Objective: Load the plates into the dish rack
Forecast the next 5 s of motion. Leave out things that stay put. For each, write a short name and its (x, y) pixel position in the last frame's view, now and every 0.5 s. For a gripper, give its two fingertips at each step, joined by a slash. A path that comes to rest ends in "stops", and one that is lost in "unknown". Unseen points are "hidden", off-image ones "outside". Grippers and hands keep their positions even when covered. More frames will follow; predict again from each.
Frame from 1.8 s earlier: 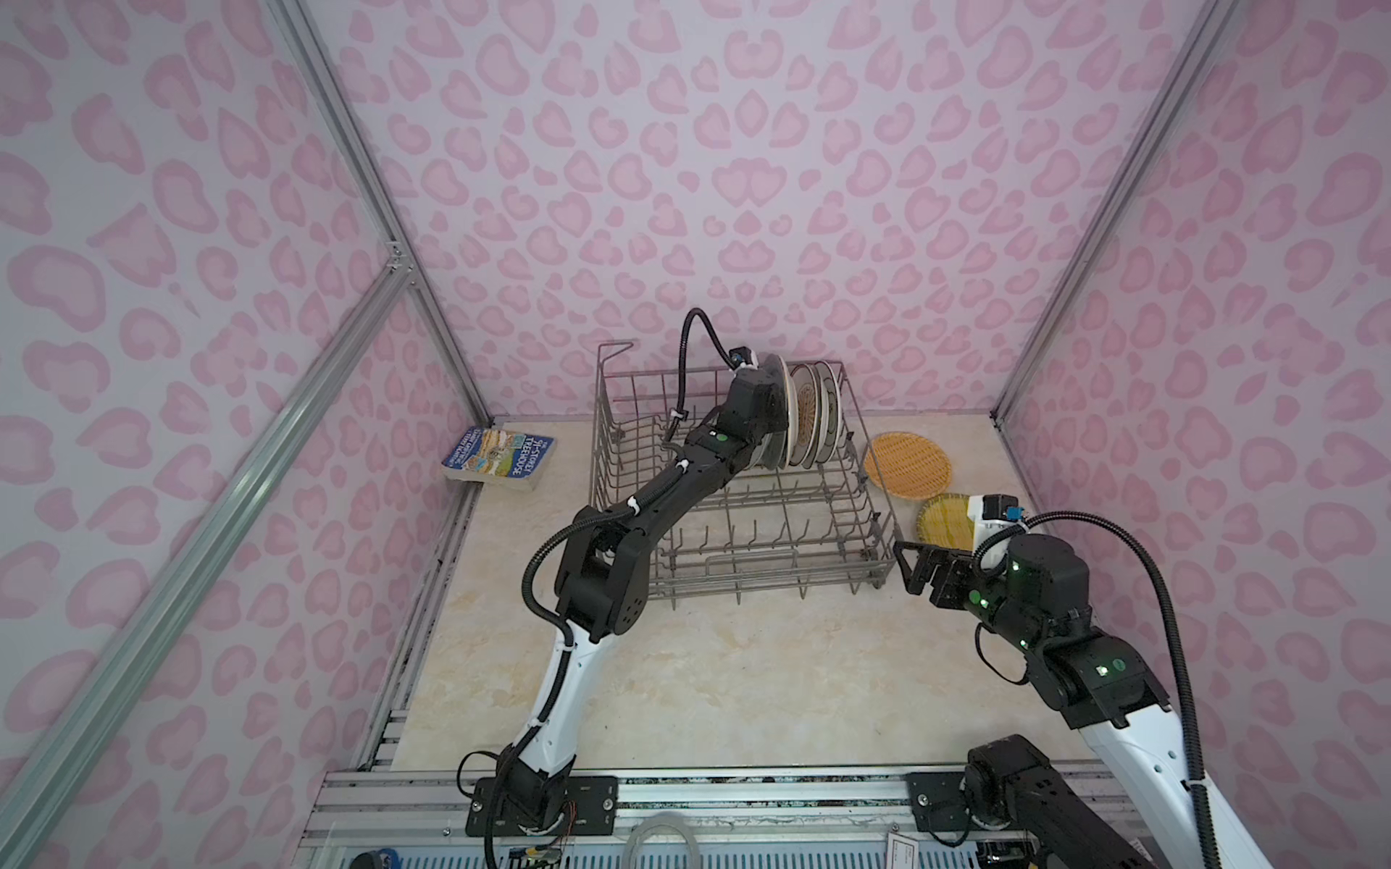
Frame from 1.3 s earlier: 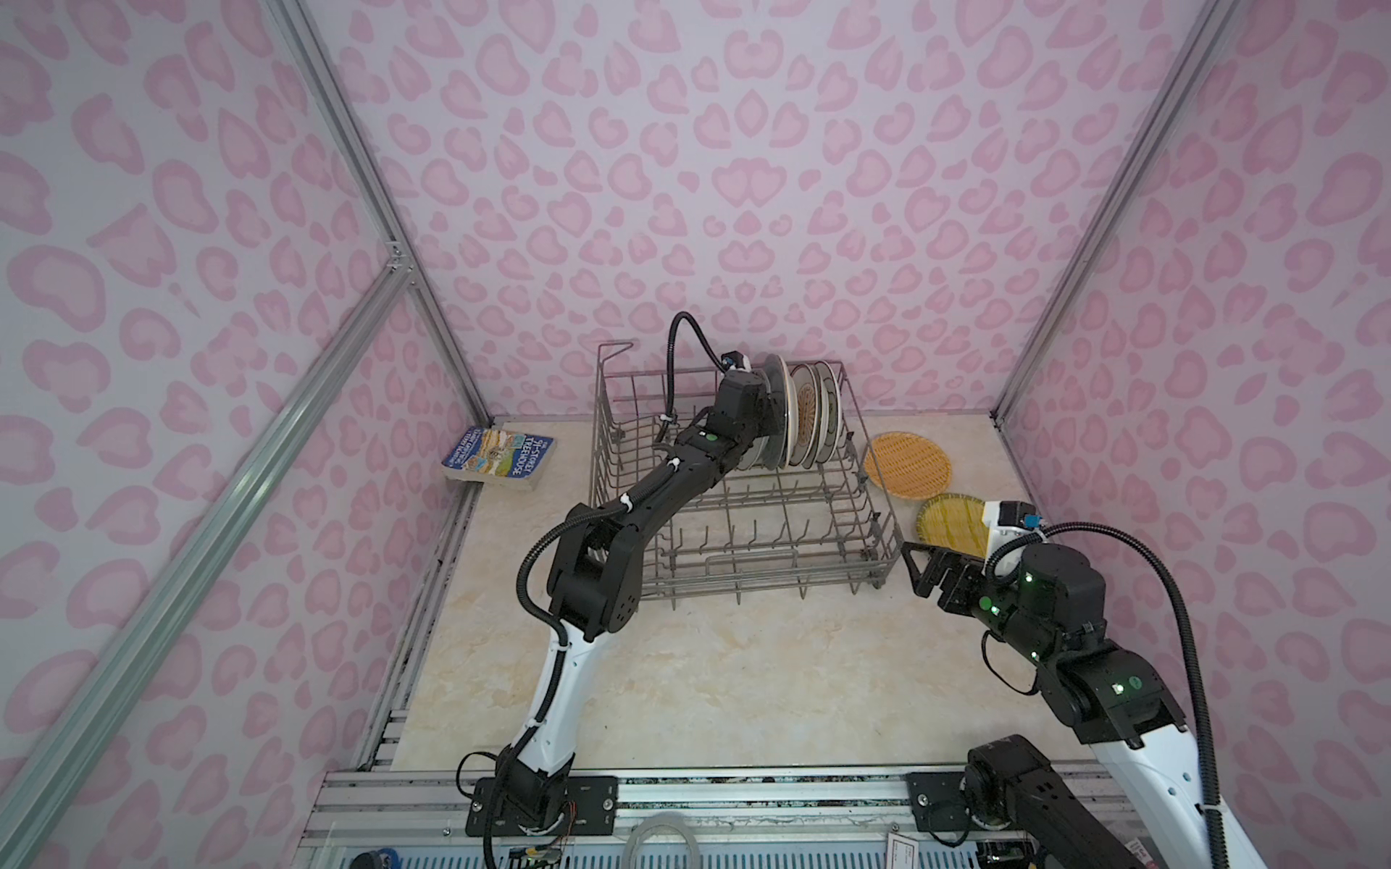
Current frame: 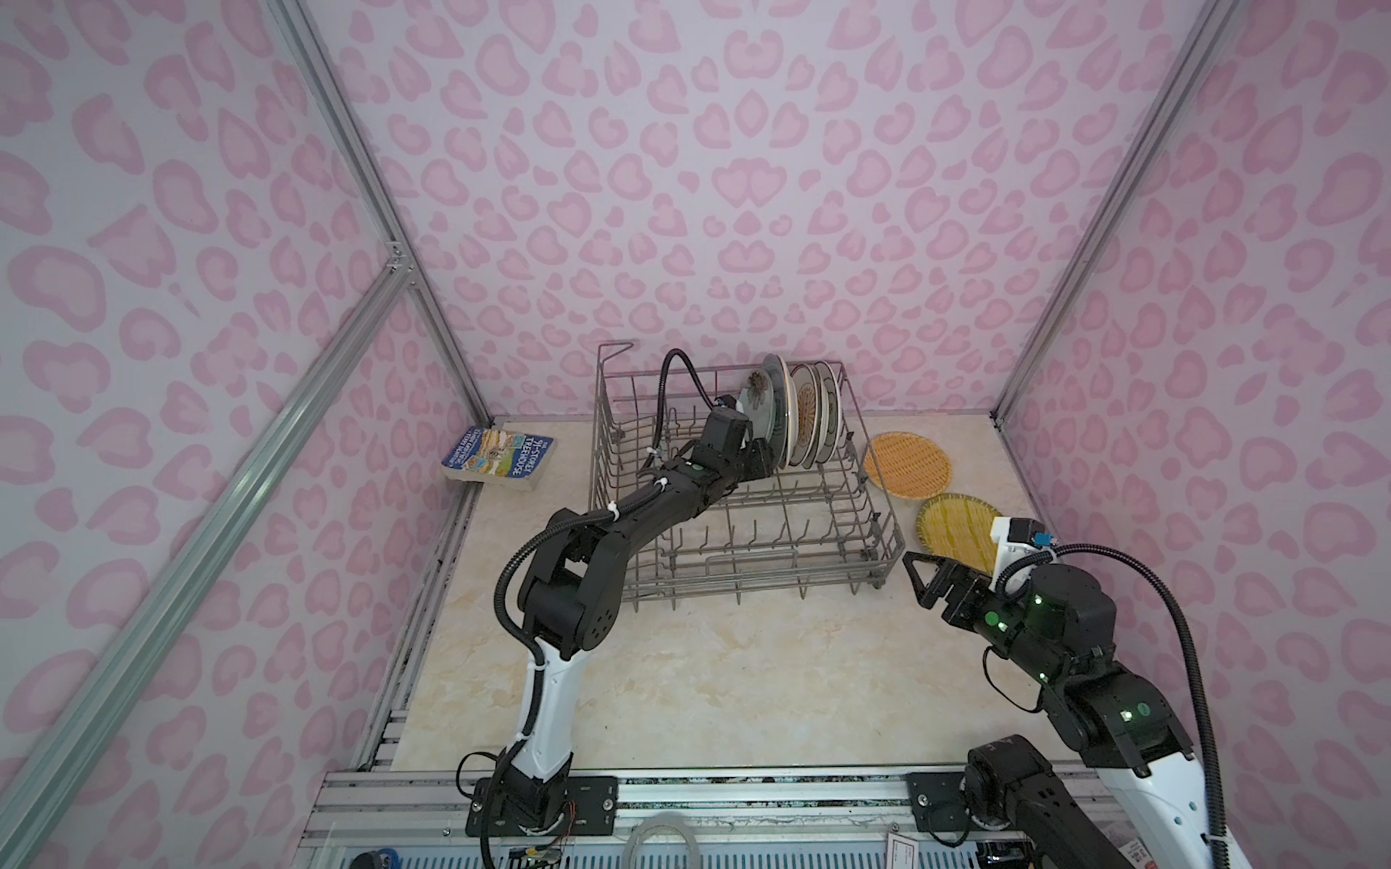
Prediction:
yellow woven plate: (963, 532) (963, 532) (963, 532) (963, 532) (963, 532) (963, 532) (963, 532) (961, 529) (966, 533) (986, 524) (975, 504)
robot's left gripper: (746, 456)/(773, 451) (702, 374)/(738, 371) (624, 489)/(676, 509) (677, 542)/(716, 569) (713, 539)/(746, 558) (681, 539)/(720, 560) (685, 538)/(723, 559) (683, 538)/(721, 559) (682, 537)/(720, 558) (677, 533)/(717, 555) (680, 534)/(723, 566)
robot's right gripper: (906, 556)/(949, 573) (905, 549)/(948, 566) (907, 539)/(954, 556) (919, 525)/(969, 549) (969, 532)/(1009, 574) (990, 553)/(1014, 597) (983, 550)/(997, 590) (986, 548)/(989, 568) (985, 557)/(985, 560) (1014, 550)/(1014, 553) (1025, 525)/(1026, 528)

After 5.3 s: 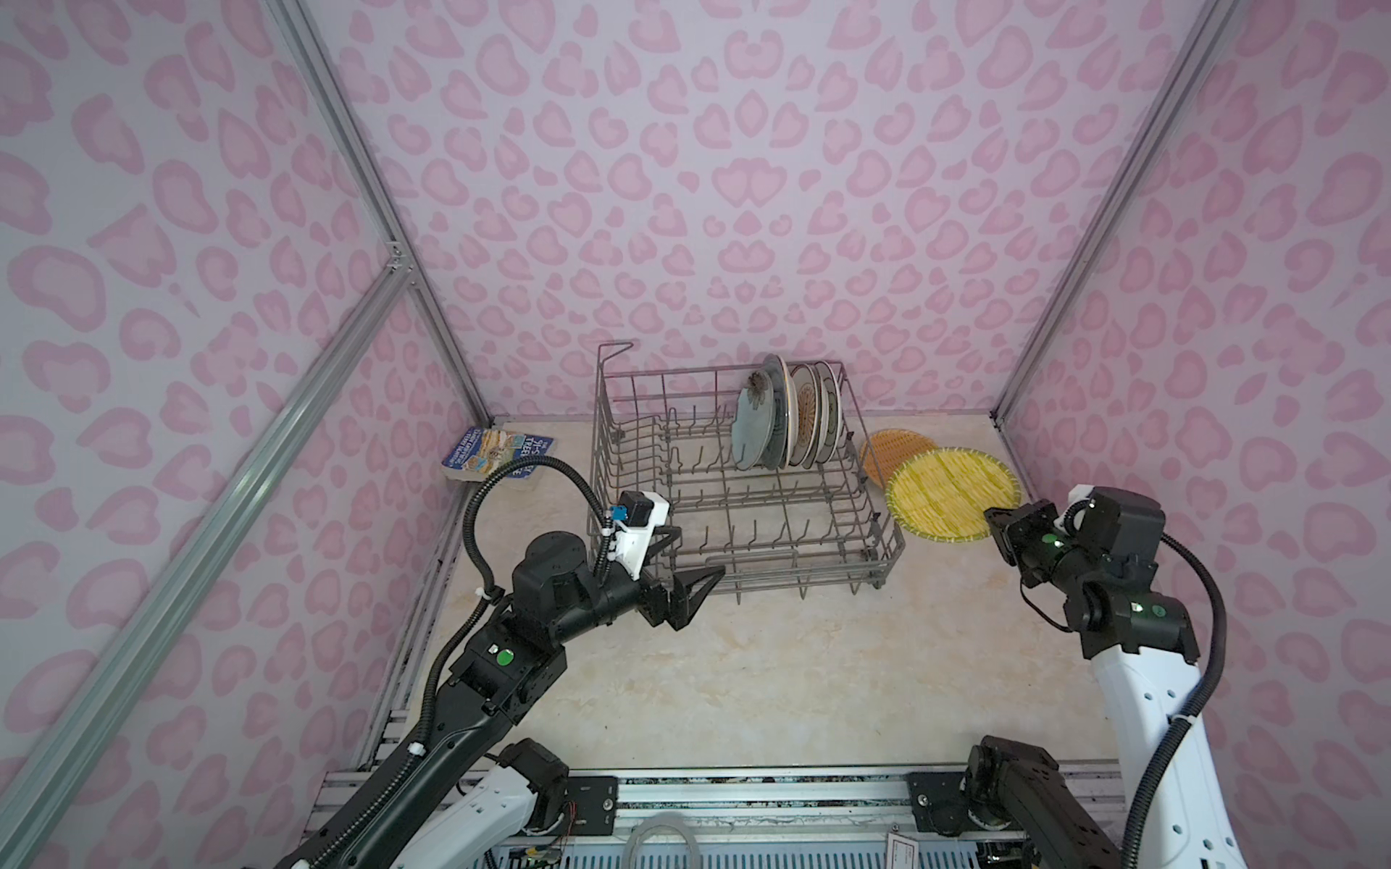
yellow woven plate: (952, 493) (930, 504) (902, 498) (897, 503) (873, 505) (817, 480) (737, 404) (741, 400) (741, 405) stops
robot's left gripper: (682, 532)/(723, 570) (788, 540)/(827, 604) (863, 519)/(885, 574) (883, 521)/(890, 541) (878, 549)/(880, 554) (805, 527)/(810, 532) (742, 434)/(747, 435) (751, 394)/(756, 394) (751, 393)/(756, 393) (748, 404)/(752, 404) (745, 414)/(749, 414)
robot's right gripper: (989, 511)/(990, 515) (967, 520)/(969, 524) (944, 516)/(945, 519) (934, 520)/(936, 524) (919, 504)/(931, 531) (952, 428)/(982, 474) (916, 490)/(957, 507) (901, 525)/(948, 532) (889, 536)/(934, 542) stops

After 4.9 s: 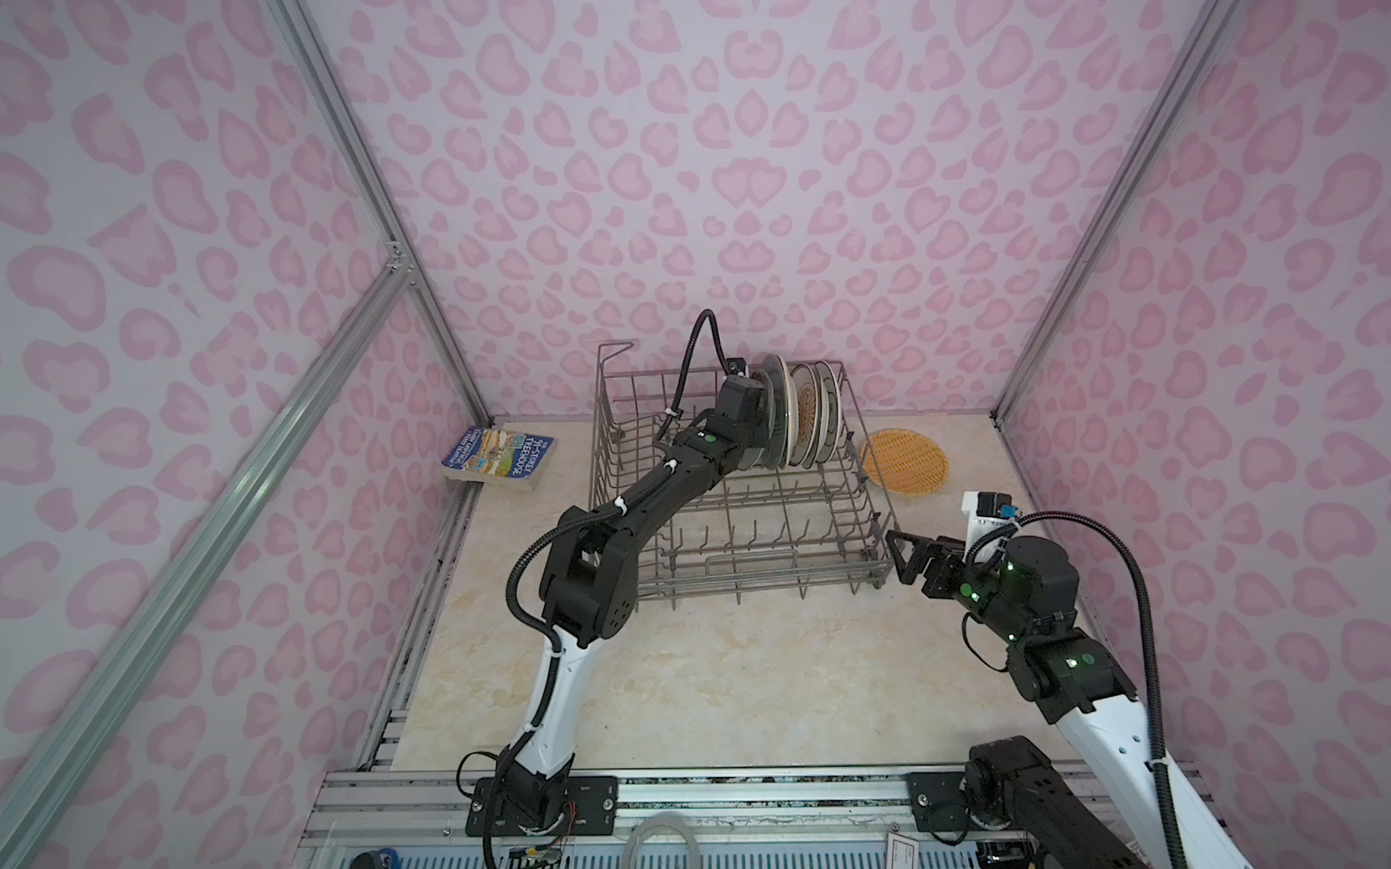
robot's left gripper: (746, 413)/(750, 413) (740, 416)/(751, 416) (741, 419)/(758, 419) (739, 439)/(759, 439) (730, 464)/(753, 465) (725, 431)/(751, 432) (672, 412)/(708, 411) (619, 483)/(679, 500) (641, 538)/(692, 566) stops
robot's right gripper: (889, 534)/(936, 540) (891, 536)/(938, 542) (895, 533)/(942, 540) (903, 534)/(948, 543) (909, 540)/(951, 552) (911, 540)/(952, 553) (911, 535)/(953, 550) (895, 502)/(937, 524) (950, 478)/(976, 515) (949, 466)/(965, 501) (934, 458)/(944, 485)

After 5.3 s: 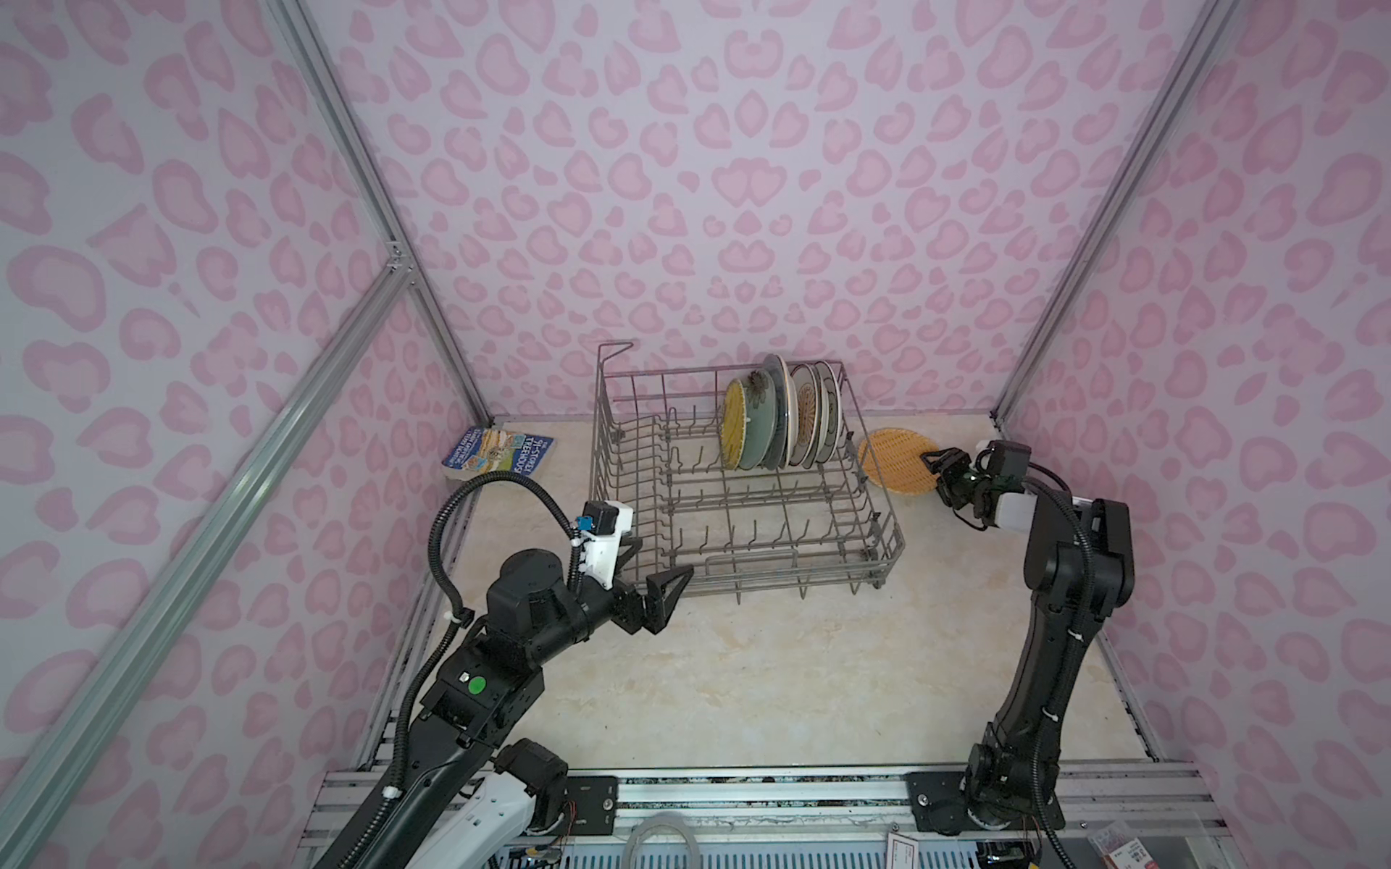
orange woven plate: (900, 458) (910, 451) (948, 439) (959, 461) (918, 498) (901, 516) (905, 524) (911, 543) (878, 549) (824, 535) (742, 467)
robot's left gripper: (643, 541)/(692, 569) (641, 541)/(690, 568) (641, 542)/(689, 569) (650, 543)/(695, 572) (736, 558)/(774, 612) (832, 542)/(855, 597) (874, 552)/(881, 583) (893, 579)/(893, 583) (884, 590)/(885, 596) (802, 585)/(806, 592) (739, 521)/(746, 525)
robot's right gripper: (922, 457)/(930, 478) (922, 467)/(923, 469) (977, 451)/(977, 453) (1019, 457)/(1020, 461) (962, 506)/(964, 509) (941, 532)/(943, 536) (948, 539)/(950, 543) (955, 549)/(957, 553) (955, 521)/(968, 553) (935, 478)/(955, 519) (901, 493)/(927, 513)

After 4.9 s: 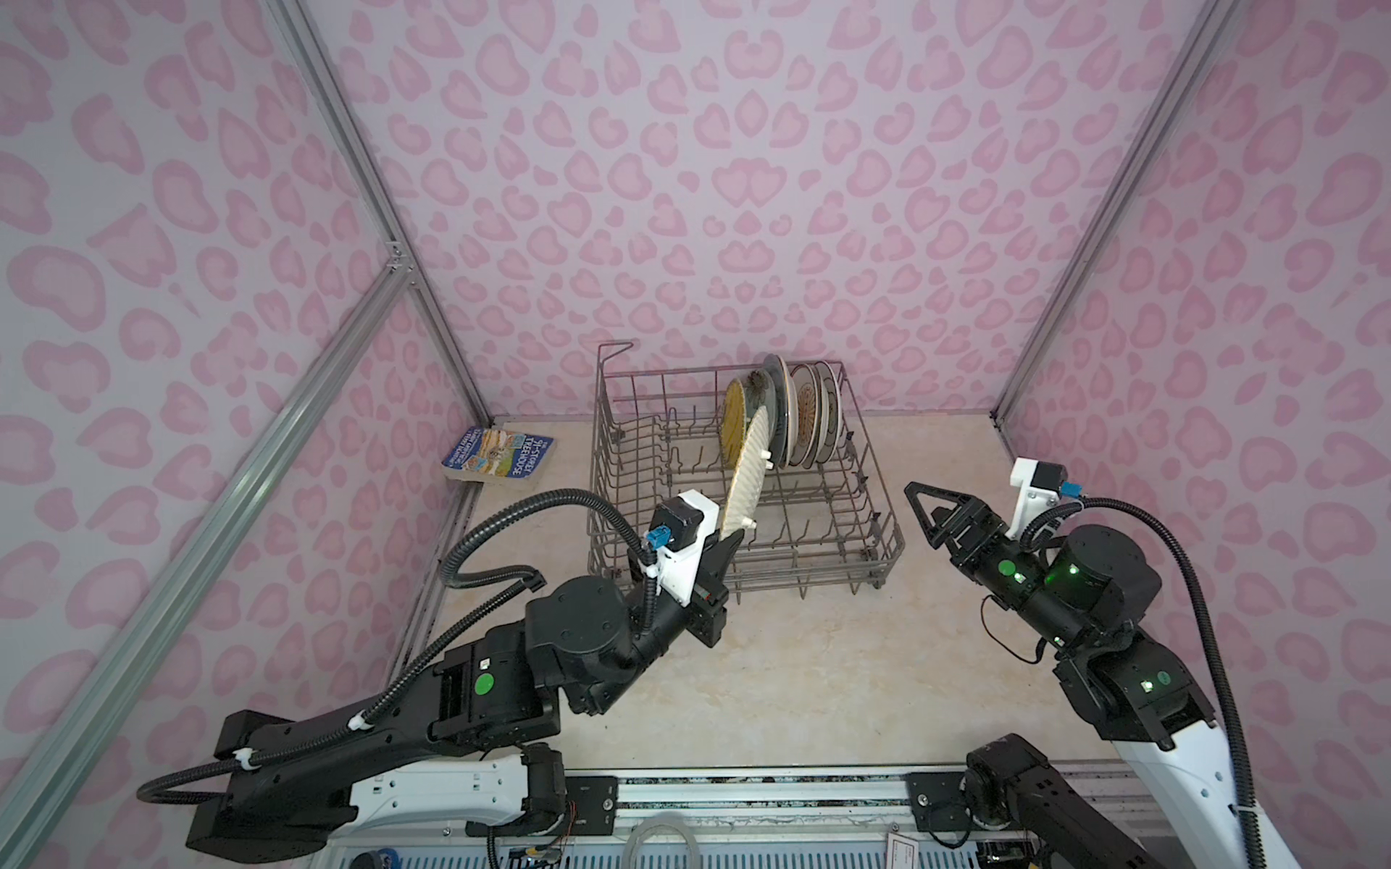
orange woven plate: (745, 476) (731, 441) (718, 412) (716, 400) (712, 411) (711, 422) stops
robot's left gripper: (737, 527)/(743, 532) (731, 467)/(737, 468) (722, 424)/(727, 424) (731, 399)/(735, 399) (717, 415)/(721, 415) (711, 419)/(722, 419) (709, 419)/(731, 419) (713, 395)/(738, 394) (689, 388)/(717, 386) (596, 504)/(632, 505) (583, 565)/(640, 561)
robot's right gripper: (908, 486)/(933, 510) (894, 521)/(928, 529) (899, 541)/(937, 544) (908, 548)/(950, 552) (906, 554)/(948, 559) (905, 555)/(948, 561) (913, 552)/(957, 559) (927, 550)/(972, 557) (924, 537)/(975, 545) (912, 532)/(968, 540) (896, 526)/(957, 535)

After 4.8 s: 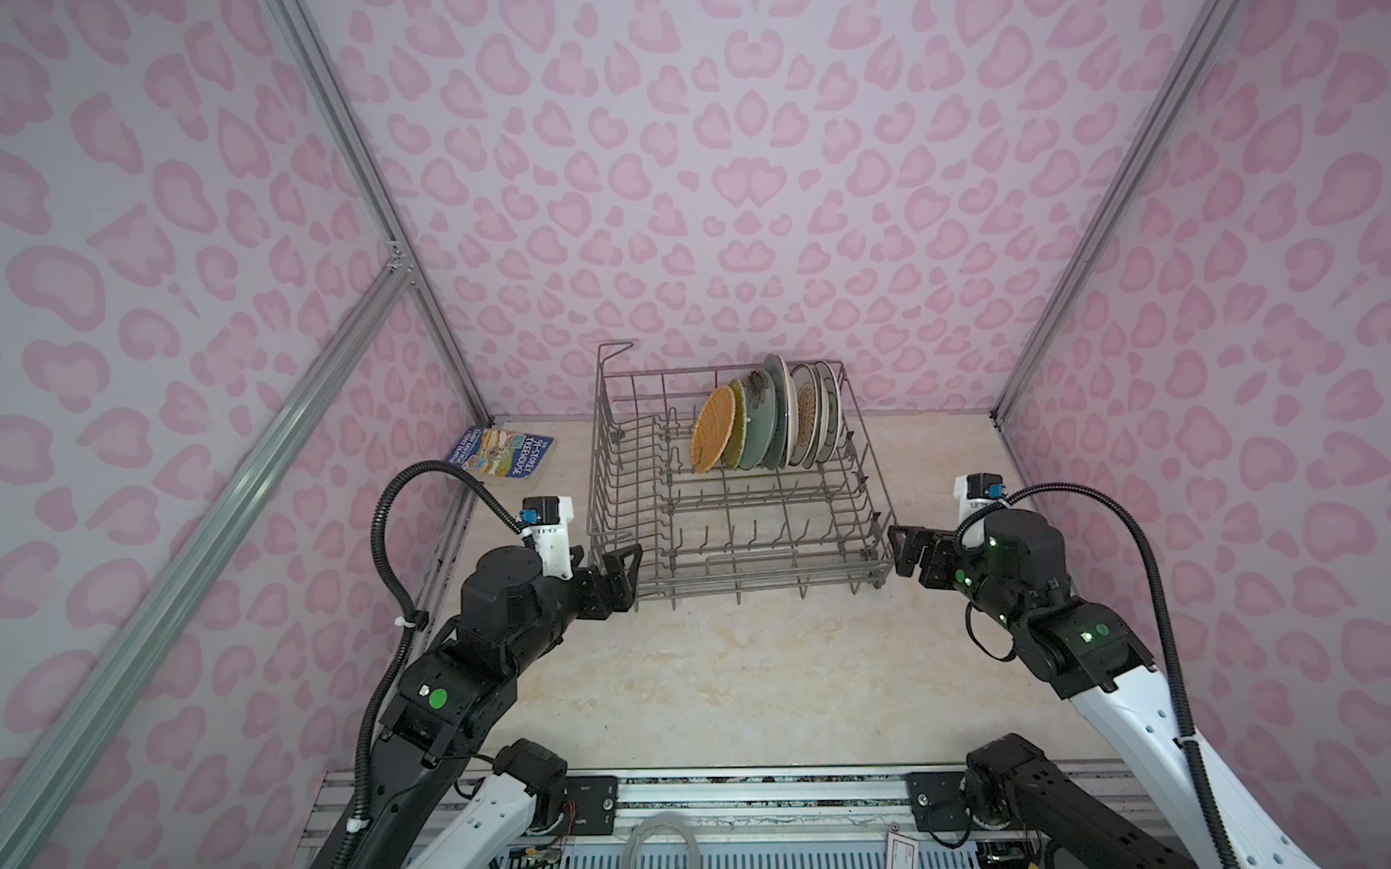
grey-green plate: (756, 419) (756, 419) (757, 420) (763, 423) (772, 429) (789, 441) stops
yellow woven plate: (735, 424) (735, 424) (735, 424) (740, 428) (748, 434) (764, 445) stops
orange woven plate: (713, 428) (713, 428) (714, 429) (719, 432) (729, 438) (744, 449) stops
grey wire dish rack: (741, 487) (741, 487) (740, 487) (744, 491) (753, 498) (769, 510) stops
robot's left gripper: (584, 548)/(639, 547) (580, 560)/(637, 548) (571, 562)/(624, 543) (581, 564)/(624, 548) (606, 579)/(637, 570) (611, 596)/(660, 582) (601, 576)/(653, 572) (564, 511)/(620, 497) (491, 571)/(540, 532) (501, 579)/(557, 556) (513, 555)/(569, 539)
robot's right gripper: (892, 530)/(950, 536) (885, 518)/(943, 527) (877, 520)/(911, 525) (889, 529)/(894, 529) (907, 543)/(912, 544) (926, 566)/(944, 573) (936, 531)/(987, 559) (971, 466)/(1027, 495) (971, 524)/(1028, 550) (944, 542)/(999, 558) (922, 536)/(979, 542)

